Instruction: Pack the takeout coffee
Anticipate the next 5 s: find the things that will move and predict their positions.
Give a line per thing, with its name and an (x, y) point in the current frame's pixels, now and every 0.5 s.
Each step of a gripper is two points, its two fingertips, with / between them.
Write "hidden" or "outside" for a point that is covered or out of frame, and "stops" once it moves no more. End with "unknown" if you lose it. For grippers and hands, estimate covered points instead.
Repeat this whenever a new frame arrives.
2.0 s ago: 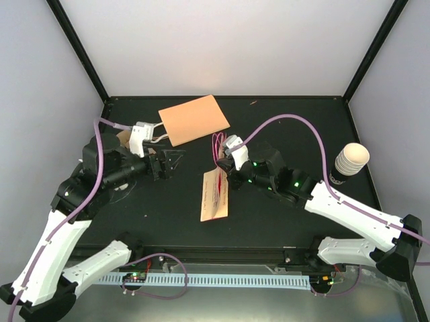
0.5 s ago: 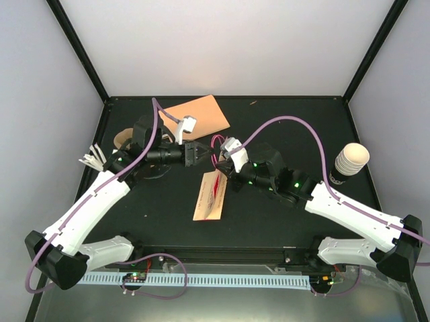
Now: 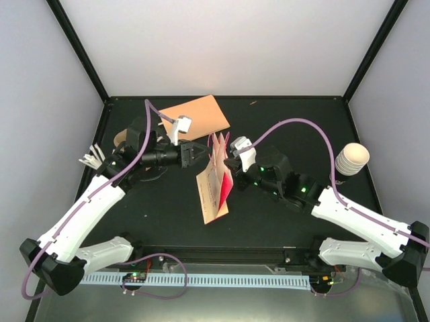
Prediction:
kraft and pink paper bag: (216, 180) (215, 180) (210, 178) (206, 180) (202, 182) (204, 184) (208, 186) (206, 187) (212, 191) (213, 194) (210, 195)
left gripper: (208, 148)/(208, 150) (206, 150)/(206, 152) (197, 148)/(197, 150) (198, 148)/(198, 150) (199, 148)/(199, 150) (206, 152)/(206, 154) (214, 157)/(214, 159) (218, 160)/(218, 162) (222, 162)/(222, 164) (224, 160)/(224, 162) (224, 156)/(224, 158)
right gripper: (224, 160)/(225, 163) (226, 160)/(226, 163) (238, 165)/(238, 168) (240, 169)/(241, 172) (241, 173)/(243, 177) (236, 168)/(239, 174) (229, 160)/(233, 167) (227, 169)/(229, 179) (227, 178)/(229, 188) (227, 181)/(229, 190) (224, 183)/(228, 193)

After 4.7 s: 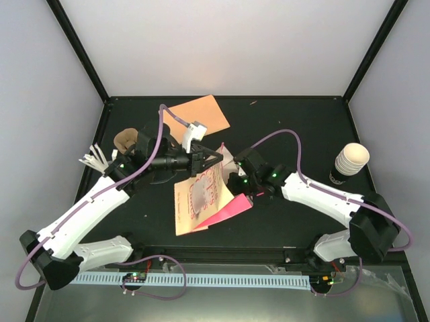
kraft and pink paper bag: (210, 195) (210, 195) (209, 196) (211, 193) (212, 193) (216, 191) (217, 187) (215, 181) (219, 178) (232, 170) (244, 165)
left gripper: (223, 156)/(223, 158) (226, 155)/(226, 157) (229, 156)/(229, 158) (228, 159)/(228, 161) (233, 164)/(233, 166) (236, 162)/(236, 164) (243, 154)/(243, 156) (250, 140)/(250, 142) (243, 138)/(243, 140) (230, 138)/(230, 140) (223, 144)/(223, 146)
right gripper: (226, 182)/(229, 191) (223, 184)/(227, 194) (222, 183)/(226, 193) (222, 182)/(226, 193) (217, 183)/(221, 193) (220, 182)/(224, 191) (225, 181)/(228, 190) (228, 180)/(231, 189) (226, 177)/(229, 187) (227, 174)/(231, 184) (233, 173)/(238, 183)

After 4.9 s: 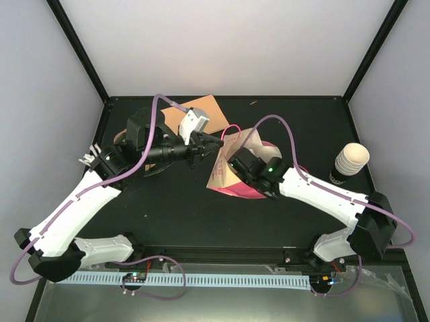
kraft and pink paper bag: (243, 166) (248, 162) (252, 158) (256, 155) (245, 165) (236, 173) (233, 174) (231, 172) (230, 174) (232, 173) (233, 181)
left gripper: (223, 142)/(223, 144) (221, 158)/(221, 160) (214, 160)/(213, 162) (206, 162)/(205, 164) (198, 174)/(197, 176) (195, 181)/(194, 183) (194, 183)/(193, 185) (193, 184)/(192, 186) (192, 187)/(191, 189) (193, 193)/(193, 195) (197, 200)/(196, 203)
right gripper: (232, 174)/(237, 183) (241, 170)/(245, 180) (241, 168)/(246, 177) (241, 165)/(248, 173) (234, 172)/(241, 180) (227, 180)/(233, 188) (227, 180)/(232, 188) (230, 177)/(235, 186) (230, 178)/(235, 188) (231, 177)/(236, 187) (232, 185)/(236, 193)

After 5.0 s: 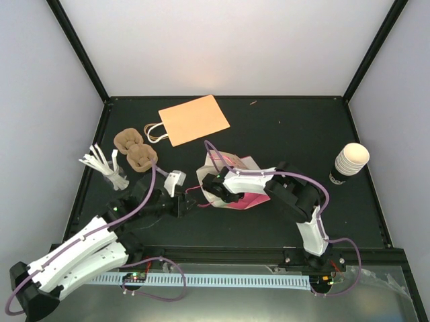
kraft and pink paper bag: (233, 181) (232, 184) (231, 190) (230, 191) (230, 191) (230, 192) (230, 192) (230, 192) (230, 193) (231, 191) (232, 189)
left gripper: (197, 201)/(196, 203) (196, 174)/(192, 180) (197, 153)/(193, 158) (200, 149)/(196, 153) (209, 159)/(204, 163) (219, 169)/(211, 173) (225, 175)/(217, 180) (225, 180)/(216, 184) (222, 182)/(213, 186) (219, 183)/(211, 186) (216, 186)/(209, 189)
right gripper: (232, 185)/(236, 194) (231, 190)/(235, 199) (229, 198)/(233, 206) stops

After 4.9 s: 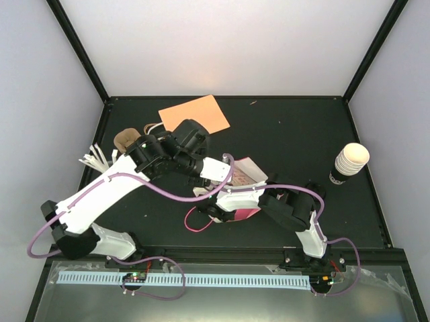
kraft and pink paper bag: (232, 189) (230, 190) (234, 185) (241, 178) (240, 177) (234, 180) (230, 182) (227, 185) (225, 186) (223, 187) (227, 182)
left gripper: (216, 186)/(210, 188) (211, 190)/(205, 193) (215, 192)/(209, 195) (223, 181)/(220, 186) (226, 175)/(224, 181) (226, 173)/(225, 178) (228, 171)/(226, 176) (229, 170)/(228, 173) (230, 170)/(229, 172) (230, 163)/(229, 166) (229, 160)/(229, 163)
right gripper: (228, 200)/(232, 209) (227, 200)/(231, 209) (230, 197)/(234, 206) (234, 188)/(240, 197) (233, 184)/(238, 193) (229, 184)/(234, 193) (226, 185)/(231, 194) (225, 186)/(229, 195) (224, 187)/(228, 196) (219, 189)/(224, 198) (220, 187)/(225, 196)

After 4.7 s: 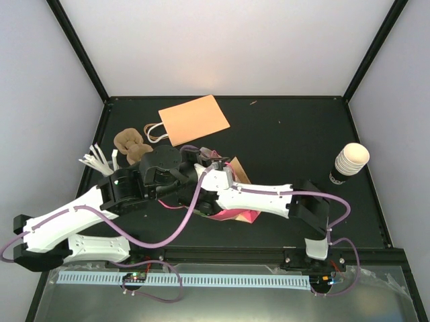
kraft and pink paper bag: (221, 188) (231, 177) (239, 169) (234, 175) (227, 180) (220, 187) (220, 186) (221, 184) (221, 183) (216, 185) (214, 187)
left gripper: (230, 158)/(229, 161) (229, 162)/(228, 165) (228, 166)/(227, 169) (228, 164)/(227, 167) (230, 158)/(229, 160) (233, 143)/(233, 146) (218, 150)/(217, 155) (203, 158)/(201, 164) (189, 165)/(185, 172) (189, 157)/(186, 163) (198, 152)/(196, 157)
right gripper: (215, 191)/(220, 200) (224, 183)/(229, 192) (230, 177)/(236, 186) (226, 181)/(232, 190) (221, 185)/(227, 193) (214, 191)/(221, 199) (216, 188)/(223, 196) (218, 186)/(225, 193) (219, 183)/(226, 190) stops

